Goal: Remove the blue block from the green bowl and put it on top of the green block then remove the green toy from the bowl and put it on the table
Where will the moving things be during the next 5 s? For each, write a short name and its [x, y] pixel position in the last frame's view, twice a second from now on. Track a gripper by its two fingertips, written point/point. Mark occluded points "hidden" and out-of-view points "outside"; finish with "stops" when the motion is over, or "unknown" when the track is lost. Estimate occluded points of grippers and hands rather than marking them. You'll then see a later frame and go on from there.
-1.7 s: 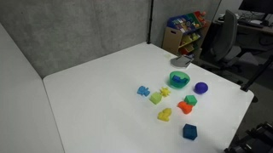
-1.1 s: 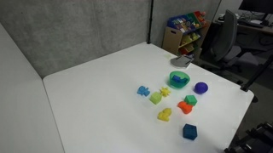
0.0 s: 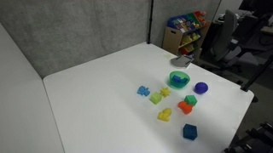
gripper: [244, 44]/[232, 50] [221, 48]/[210, 53] [208, 57]/[198, 61] [202, 60]/[192, 65] [202, 60]/[192, 64] [198, 60]/[189, 64] [190, 66]/[183, 71] [184, 71]/[178, 76] [181, 73]/[175, 79] [178, 76]/[173, 81] [175, 78]/[172, 81]

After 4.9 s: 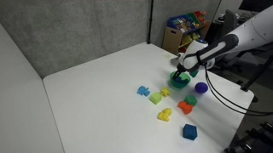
blue block: [177, 80] [180, 76] [182, 72] [192, 74] [206, 80] [220, 86] [221, 89] [214, 91] [207, 93] [202, 93] [198, 94]
gripper: [176, 78]/[172, 81] [176, 75]/[173, 78] [178, 70]/[175, 73] [190, 67]/[187, 71] [209, 75]/[206, 78] [222, 84]/[219, 87] [224, 89]/[220, 92] [217, 92]/[214, 96] [206, 91]/[202, 95] [198, 89]/[194, 92] [199, 90]/[193, 93]

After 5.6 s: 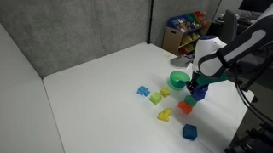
blue block: [198, 94] [196, 93] [192, 93] stops
gripper: [200, 92]/[192, 94] [198, 91]/[190, 92] [195, 92]/[187, 92] [195, 93]/[187, 93] [196, 92]/[186, 92] [197, 90]/[184, 90] [192, 80]/[179, 81] [187, 72]/[177, 75] [183, 74]/[175, 78] [184, 78]/[176, 82] [186, 81]/[179, 86]

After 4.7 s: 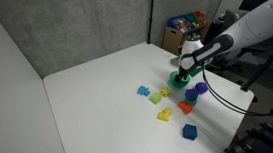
dark green toy: [183, 83] [184, 83] [185, 82] [185, 83] [185, 83] [184, 77] [181, 73] [173, 76] [166, 79] [177, 91] [189, 103]
gripper: [185, 80]/[177, 84] [186, 82]/[179, 87] [188, 80]/[182, 86] [188, 82]/[183, 87] [187, 83]/[184, 86] [185, 77]/[183, 79] [182, 70]/[180, 72] [173, 70]/[171, 72] [167, 80]/[165, 83] [174, 93]/[173, 95] [188, 104]/[187, 107]

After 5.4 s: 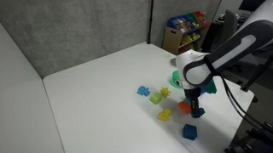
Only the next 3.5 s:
dark green toy: [198, 113] [204, 123] [209, 130] [209, 127] stops
gripper: [198, 113]/[198, 116] [206, 119]/[206, 123] [208, 115]/[209, 125] [204, 101]/[203, 110] [202, 85]/[199, 93] [205, 69]/[199, 75] [209, 56]/[200, 62] [216, 52]/[207, 58]

